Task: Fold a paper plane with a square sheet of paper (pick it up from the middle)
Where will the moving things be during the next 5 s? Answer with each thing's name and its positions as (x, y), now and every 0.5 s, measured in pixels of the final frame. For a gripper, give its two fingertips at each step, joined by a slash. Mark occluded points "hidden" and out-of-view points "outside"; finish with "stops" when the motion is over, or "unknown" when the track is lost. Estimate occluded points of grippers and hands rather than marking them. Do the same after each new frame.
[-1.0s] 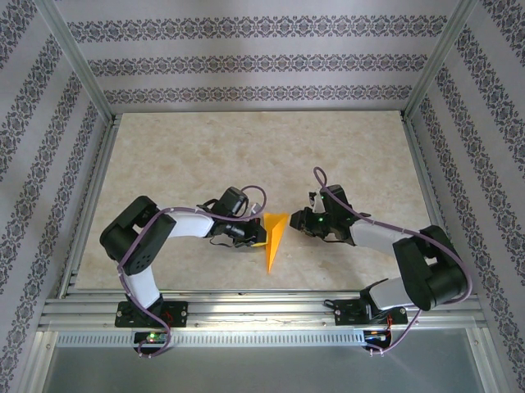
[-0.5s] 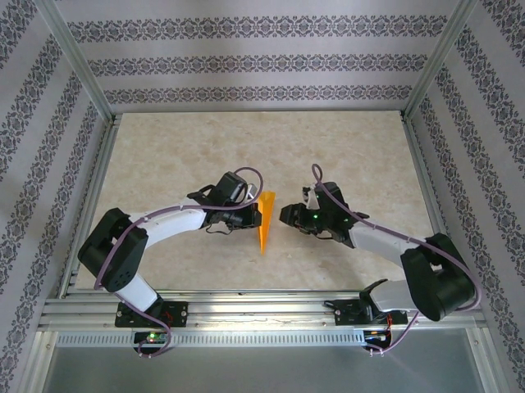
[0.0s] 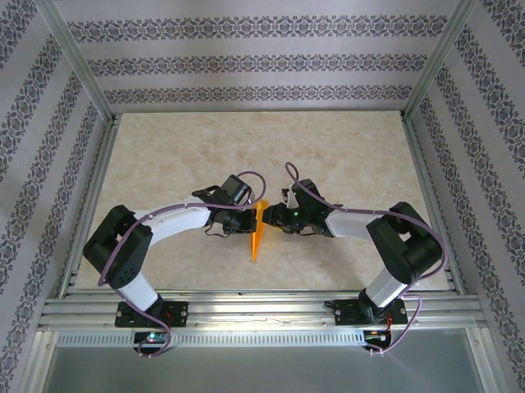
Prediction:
robot's left gripper: (254, 229)/(254, 229) (252, 231)/(256, 231) (253, 229)/(259, 229) (250, 236)/(259, 236) (250, 238)/(262, 237) (249, 235)/(264, 233) (251, 238)/(261, 237) (254, 237)/(259, 237) (255, 237)/(259, 237) (250, 230)/(252, 230) (248, 221)/(251, 222)
robot's right gripper: (262, 220)/(270, 224) (266, 227)/(266, 227) (266, 228)/(266, 228) (266, 228)/(266, 228) (266, 228)/(266, 228) (266, 227)/(266, 227) (266, 227)/(266, 227) (266, 227)/(266, 227) (266, 227)/(266, 227) (268, 219)/(274, 223) (290, 216)/(296, 221)

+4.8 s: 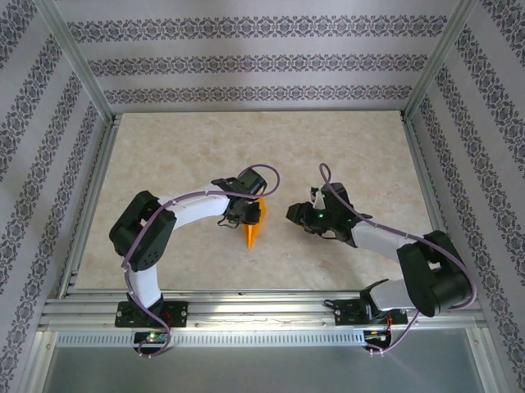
robot's left gripper: (249, 219)/(252, 220) (248, 222)/(252, 222) (251, 224)/(254, 224) (246, 219)/(247, 219) (246, 221)/(248, 222) (247, 220)/(252, 221) (247, 216)/(259, 217) (247, 213)/(260, 213) (238, 203)/(256, 202) (169, 190)/(199, 185) (139, 199)/(168, 192)
robot's right gripper: (285, 215)/(292, 220) (292, 216)/(298, 221) (291, 218)/(297, 223) (291, 218)/(297, 223) (291, 218)/(298, 224) (291, 218)/(298, 224) (292, 218)/(298, 223) (298, 213)/(305, 218) (317, 206)/(328, 212) (344, 190)/(374, 194) (335, 182)/(362, 181)

